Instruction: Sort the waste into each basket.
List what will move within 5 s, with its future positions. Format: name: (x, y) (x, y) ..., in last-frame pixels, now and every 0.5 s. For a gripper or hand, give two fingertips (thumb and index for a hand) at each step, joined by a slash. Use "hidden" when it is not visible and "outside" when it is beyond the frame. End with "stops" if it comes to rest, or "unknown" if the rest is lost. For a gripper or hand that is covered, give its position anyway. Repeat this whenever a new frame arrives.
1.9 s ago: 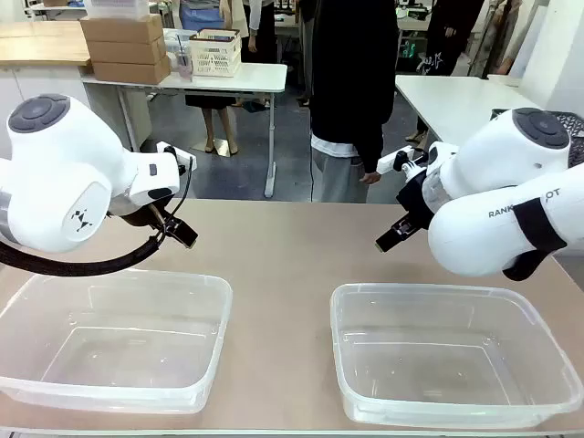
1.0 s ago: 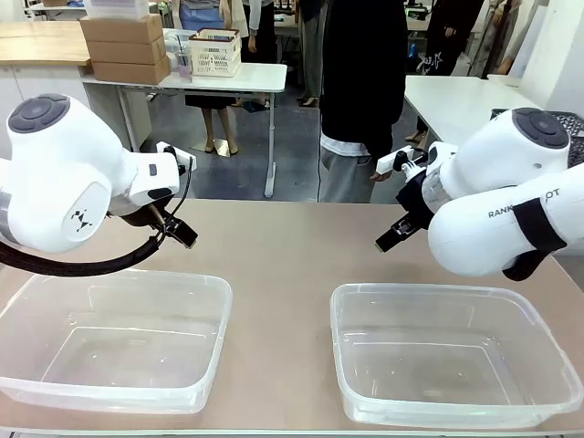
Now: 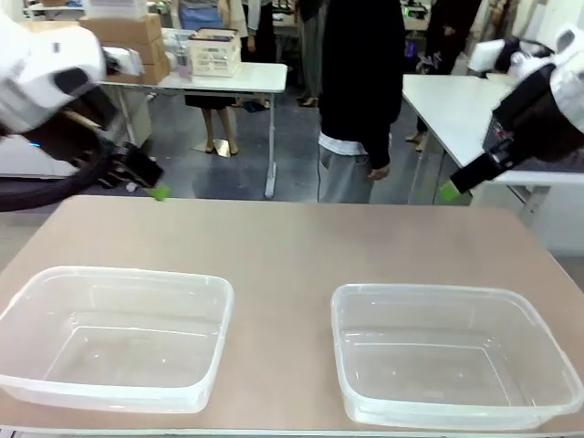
dark gray perforated basket: (540, 143) (540, 143) (540, 143) (516, 169) (501, 208) (500, 232) stops
crushed red can: hidden (518, 121) (518, 121) (507, 145) (506, 181) (511, 205) (508, 206) (502, 204) hidden hidden hidden
crushed black can: hidden hidden hidden hidden (478, 235) (473, 263) (473, 263) (473, 263) hidden hidden (482, 255)
crushed red can: hidden hidden (537, 146) (499, 162) (474, 198) (472, 225) (474, 227) hidden hidden hidden hidden
clear plastic bottle: hidden hidden hidden hidden (511, 209) (509, 232) (510, 233) (513, 235) hidden hidden (525, 246)
hand on the left: (369, 176)/(376, 180) (438, 150)/(435, 161) (529, 141)/(524, 156) (471, 139)/(472, 158) (436, 157)/(438, 179) (406, 160)/(394, 186) (461, 190)/(457, 219) outside outside outside outside
hand on the right: outside (411, 111)/(418, 123) (503, 115)/(515, 117) (506, 131)/(520, 135) (513, 163)/(530, 168) (536, 173)/(549, 196) (498, 186)/(524, 201) (504, 187)/(525, 202) outside outside outside
robot's left gripper: (161, 197)/(120, 183) (159, 202)/(130, 202) (76, 133)/(76, 185) (81, 142)/(80, 193) (88, 173)/(71, 211) outside outside outside outside (5, 278)/outside (41, 300)/outside
robot's right gripper: (483, 176)/(444, 194) (470, 170)/(438, 171) outside (572, 163)/(580, 109) (505, 164)/(500, 114) (297, 217)/(240, 200) (299, 250)/(245, 248) (285, 316)/(217, 312) (264, 355)/(199, 341) (260, 357)/(198, 339) (244, 370)/(191, 351)

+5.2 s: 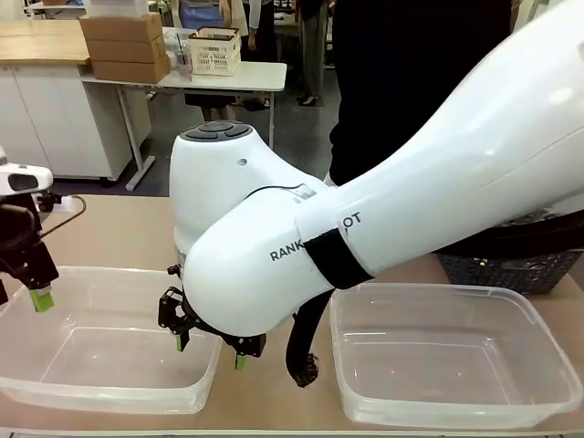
clear plastic bin: (111, 339) (111, 339) (111, 339) (110, 338) (111, 334) (117, 316) (134, 293) (150, 292) (215, 269) (313, 265) (312, 267)
crushed red can: hidden hidden hidden hidden hidden (508, 227) (499, 199) (496, 196) hidden hidden hidden
crushed black can: (482, 255) hidden hidden hidden hidden (465, 196) (473, 208) (466, 203) hidden hidden hidden
hand on the left: outside outside outside outside outside (471, 169)/(461, 179) (482, 182)/(476, 193) (482, 183)/(476, 196) (481, 197)/(474, 215) (447, 169)/(442, 190) (443, 164)/(439, 184)
hand on the right: outside (529, 205)/(547, 214) outside outside outside (494, 206)/(529, 230) (485, 188)/(508, 194) (484, 175)/(497, 184) (482, 171)/(487, 179) outside outside
robot's left gripper: (42, 309)/(1, 304) (38, 322)/outside (30, 315)/(25, 314) (36, 314)/(24, 312) (32, 312)/(30, 311) (20, 300)/(17, 300) (32, 286)/(29, 286) (39, 286)/(36, 286) (132, 235)/(128, 235) (199, 236)/(195, 237) (202, 245)/(199, 246)
robot's right gripper: (238, 368)/(186, 349) (230, 363)/(177, 343) (210, 363)/(207, 362) (217, 355)/(211, 354) (216, 356)/(213, 355) (245, 313)/(241, 312) (275, 281)/(271, 281) (278, 291)/(274, 291) (365, 283)/(360, 283) (438, 277)/(434, 277) (432, 270)/(428, 269)

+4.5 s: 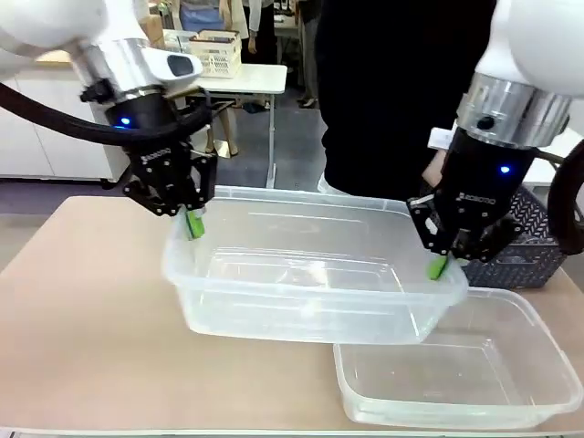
crushed red can: hidden hidden hidden hidden hidden hidden hidden (436, 148) (388, 143) (353, 218) (380, 267)
hand on the left: (447, 169)/(442, 190) (443, 164)/(439, 184) (438, 160)/(436, 179) (357, 162)/(364, 185) (275, 163)/(292, 192) (285, 150)/(303, 177) (355, 125)/(370, 148) (425, 100)/(436, 120) (374, 134)/(379, 147) (287, 186)/(303, 194) (298, 150)/(308, 170)
robot's left gripper: (199, 236)/(195, 237) (202, 245)/(199, 246) stops

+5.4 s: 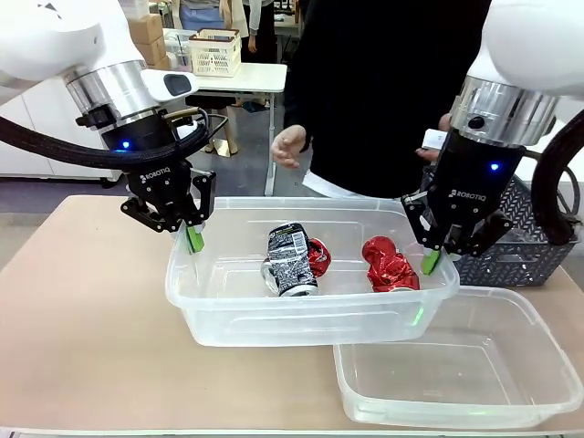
clear plastic bin: (310, 270) (308, 262) (308, 194) (305, 193) (305, 192) (306, 190) (307, 189) (303, 192) (300, 195) (298, 198) (298, 201)
crushed red can: (297, 261) (297, 255) (300, 189) (297, 189) (297, 187) (297, 186) (298, 185) (296, 189) (295, 192) stops
crushed black can: (292, 260) (293, 253) (292, 184) (291, 185) (294, 183) (294, 182) (295, 182) (292, 186) (290, 188) stops
crushed red can: (391, 267) (387, 258) (367, 194) (359, 194) (360, 192) (361, 191) (361, 191) (359, 194) (357, 196) stops
hand on the left: (281, 144)/(297, 165) (232, 139)/(253, 189) (235, 130)/(237, 187) (237, 139)/(239, 193) (237, 136)/(239, 191) (238, 135)/(240, 189) (240, 135)/(242, 188) (239, 138)/(241, 191) (235, 140)/(240, 193) (232, 142)/(239, 195) (239, 144)/(239, 197)
hand on the right: (442, 124)/(417, 151) (386, 144)/(368, 190) (370, 130)/(366, 179) (363, 147)/(366, 187) (364, 144)/(368, 184) (364, 143)/(368, 183) (364, 144)/(368, 182) (361, 147)/(368, 183) (359, 149)/(367, 185) (358, 151)/(365, 187) (358, 154)/(367, 189)
robot's left gripper: (201, 249)/(197, 250) (202, 242)/(198, 243) (223, 179)/(220, 180) (222, 180)/(219, 181) (222, 180)/(220, 180) (231, 175)/(209, 183) (238, 169)/(206, 179) (236, 143)/(192, 159) (236, 146)/(192, 161) (236, 144)/(192, 160) (234, 159)/(183, 176)
robot's right gripper: (431, 273)/(427, 272) (427, 265)/(423, 265) (400, 196)/(397, 195) (390, 192)/(387, 192) (393, 191)/(390, 191) (403, 190)/(380, 187) (409, 173)/(376, 167) (411, 172)/(366, 160) (411, 174)/(365, 162) (411, 174)/(365, 162) (448, 169)/(398, 155)

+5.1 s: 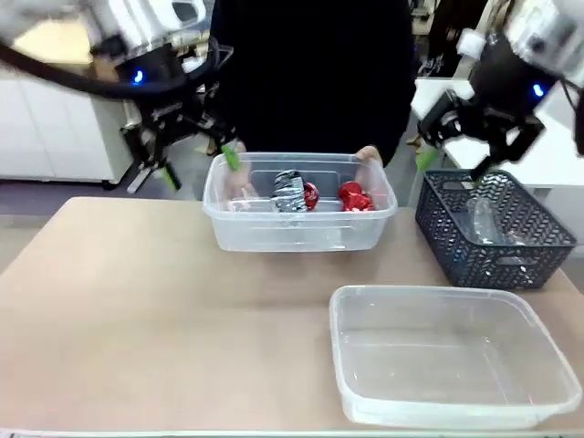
clear plastic bin: (298, 202) (287, 189) (251, 164) (132, 176) (84, 211) (78, 219) stops
clear plastic bin: (451, 356) (451, 356) (451, 356) (451, 356) (451, 356) (451, 356) (451, 356) (451, 356) (451, 355) (451, 354) (417, 324)
crushed red can: (295, 197) (282, 184) (262, 161) (139, 190) (102, 222) (99, 228) stops
crushed black can: (289, 193) (278, 182) (250, 160) hidden (96, 216) stops
crushed red can: (356, 201) (340, 188) (313, 170) (128, 208) (68, 250) (62, 259) stops
clear plastic bottle: (518, 243) (518, 243) (518, 243) (518, 243) (518, 243) (518, 243) (518, 243) (518, 243) (517, 237) (516, 231) (517, 229)
hand on the left: (240, 145)/(239, 198) outside outside (97, 126)/(78, 130) outside (344, 157)/(345, 171) (395, 160)/(394, 173) (467, 195)/(462, 225) (470, 204)/(469, 230) (456, 206)/(461, 224) (453, 204)/(460, 222)
hand on the right: (358, 155)/(367, 190) (344, 145)/(353, 178) (324, 131)/(330, 177) outside outside (440, 127)/(438, 139) (500, 137)/(491, 156) (490, 190)/(515, 217) (490, 208)/(524, 225) (493, 218)/(529, 221) (489, 219)/(524, 220)
robot's left gripper: (232, 168)/(179, 187) (274, 232)/(214, 253) (279, 247)/(218, 264) (373, 373)/(307, 372) (385, 374)/(319, 373) (377, 363)/(317, 365) (369, 355)/(313, 359) (370, 356)/(314, 359) (348, 365)/(336, 366) (349, 364)/(337, 365) (338, 355)/(336, 355)
robot's right gripper: (473, 181)/(421, 166) (554, 254)/(498, 241) (562, 262)/(505, 250) outside/(561, 314) outside/(560, 318) outside/(527, 340) (570, 359)/(511, 351) (572, 349)/(513, 341) (547, 354)/(535, 352) (548, 351)/(535, 350) (546, 338)/(543, 338)

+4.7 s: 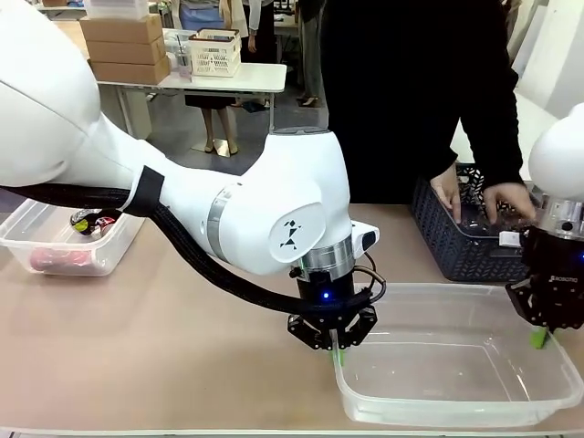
clear plastic bin: (451, 354) (394, 303) (337, 252) (293, 212) (296, 211) (300, 211) stops
clear plastic bottle: (516, 228) (517, 229) (519, 231) (520, 232) (521, 232) (522, 232) (521, 230) (512, 194) (426, 122) (288, 133) (256, 198)
clear plastic bottle: (476, 223) (477, 222) (478, 222) (478, 222) (477, 221) (475, 220) (473, 218) (471, 214) (470, 211) (476, 204) (448, 139)
hand on the left: (450, 206)/(458, 222) (455, 203)/(462, 223) (460, 199)/(466, 224) (465, 198)/(469, 225) (474, 204)/(467, 225) (482, 211)/(466, 226) (474, 201)/(457, 218) (454, 180)/(445, 206) outside (309, 96)/(291, 115) (332, 104)/(326, 120)
hand on the right: (494, 222)/(531, 219) (486, 217)/(520, 221) (477, 212)/(509, 224) (472, 208)/(502, 225) (480, 208)/(511, 223) (487, 208)/(520, 220) (492, 211)/(528, 217) (497, 184)/(525, 192) (479, 155)/(497, 178) (448, 186)/(482, 203) (433, 135)/(462, 151)
robot's left gripper: (342, 363)/(340, 364) (325, 333)/(323, 333) (209, 238)/(207, 239) (197, 214)/(196, 214) (205, 215)/(203, 216) stops
robot's right gripper: (544, 350)/(540, 349) (547, 307)/(543, 307) (437, 209)/(434, 209) (407, 203)/(404, 203) stops

